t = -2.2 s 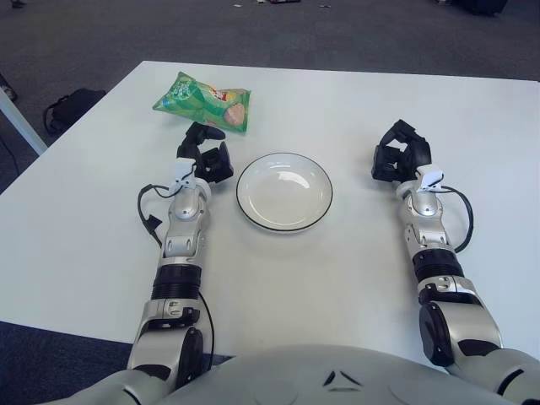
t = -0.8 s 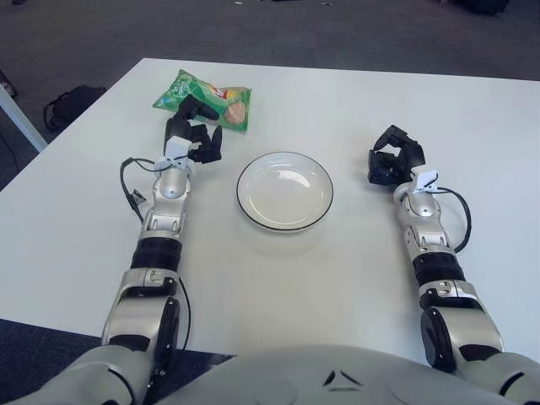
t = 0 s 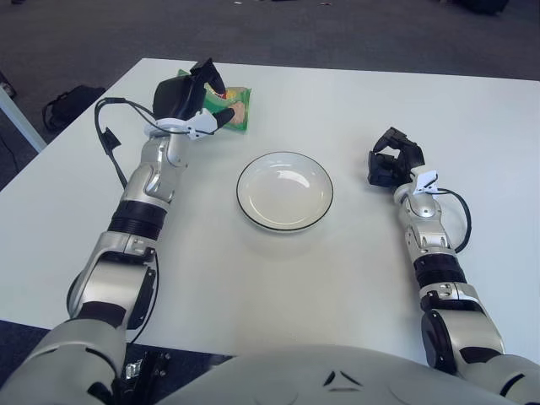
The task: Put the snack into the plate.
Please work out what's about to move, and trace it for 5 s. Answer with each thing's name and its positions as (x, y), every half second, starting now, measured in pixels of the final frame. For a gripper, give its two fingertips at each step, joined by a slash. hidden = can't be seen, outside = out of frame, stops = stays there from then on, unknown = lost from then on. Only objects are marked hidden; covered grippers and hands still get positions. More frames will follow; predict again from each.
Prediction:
green bag of chips: (205, 102) (205, 102) (205, 102) (205, 102) (206, 102) (207, 102) (210, 106) (215, 110) stops
left gripper: (232, 111)/(224, 92) (233, 106)/(226, 72) (221, 119)/(223, 75) (212, 130)/(220, 80) (211, 137)/(216, 89) (210, 144)/(212, 97) (210, 144)/(215, 103) (213, 138)/(223, 106) (208, 153)/(221, 114) (202, 167)/(219, 121) (203, 149)/(213, 101)
right gripper: (371, 153)/(374, 151) (371, 154)/(374, 152) (371, 156)/(374, 155) (371, 161)/(375, 159) (372, 171)/(375, 168) (372, 181)/(375, 178) stops

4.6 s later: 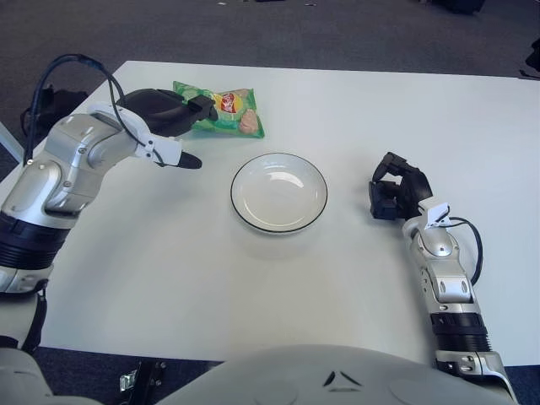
green bag of chips: (215, 110) (215, 110) (215, 110) (213, 110) (210, 112) (207, 116) (207, 127) (205, 144) (200, 156) (199, 153) (199, 150)
left gripper: (201, 165)/(216, 118) (204, 145)/(212, 96) (207, 129)/(209, 78) (212, 129)/(209, 87) (214, 136)/(205, 102) (206, 139)/(204, 110) (194, 154)/(204, 122) (183, 176)/(203, 139) (179, 190)/(202, 149) (183, 186)/(202, 143) (210, 166)/(209, 112)

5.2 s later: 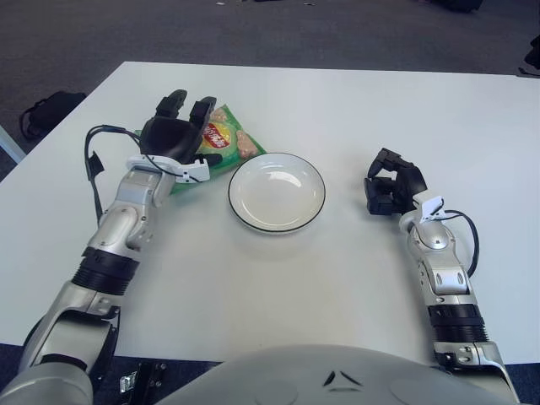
green bag of chips: (199, 149) (199, 149) (199, 148) (190, 143) (180, 138) (170, 132) (170, 132) (171, 133) (176, 132) (198, 119) (225, 101)
left gripper: (221, 158)/(212, 100) (230, 161)/(217, 101) (235, 165)/(222, 107) (226, 160)/(210, 107) (217, 155)/(197, 107) (208, 149)/(185, 107) (205, 147)/(183, 106) (199, 147)/(183, 106) (199, 144)/(194, 108) (216, 135)/(218, 99) (242, 123)/(250, 86)

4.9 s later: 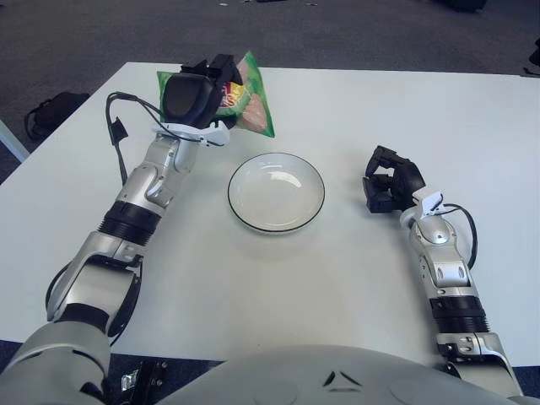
green bag of chips: (216, 98) (262, 111) (292, 143) (302, 167) (292, 174) (282, 180) (278, 184) stops
left gripper: (235, 120)/(240, 83) (271, 137)/(288, 99) (293, 166)/(317, 132) (296, 192)/(327, 163) (292, 199)/(324, 171) (287, 206)/(320, 180) (284, 216)/(317, 184) (283, 229)/(316, 186) (277, 218)/(317, 151) (271, 206)/(315, 119) (254, 184)/(281, 85)

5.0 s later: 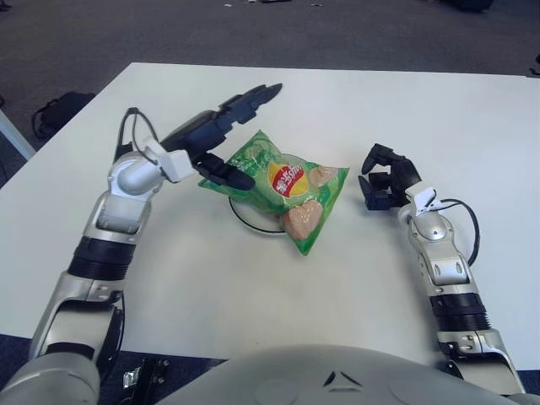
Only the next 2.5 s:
left gripper: (254, 184)/(281, 85) (222, 159)/(212, 80) (209, 144)/(190, 89) (192, 140)/(182, 118) (186, 142)/(187, 135) (189, 150)/(191, 142)

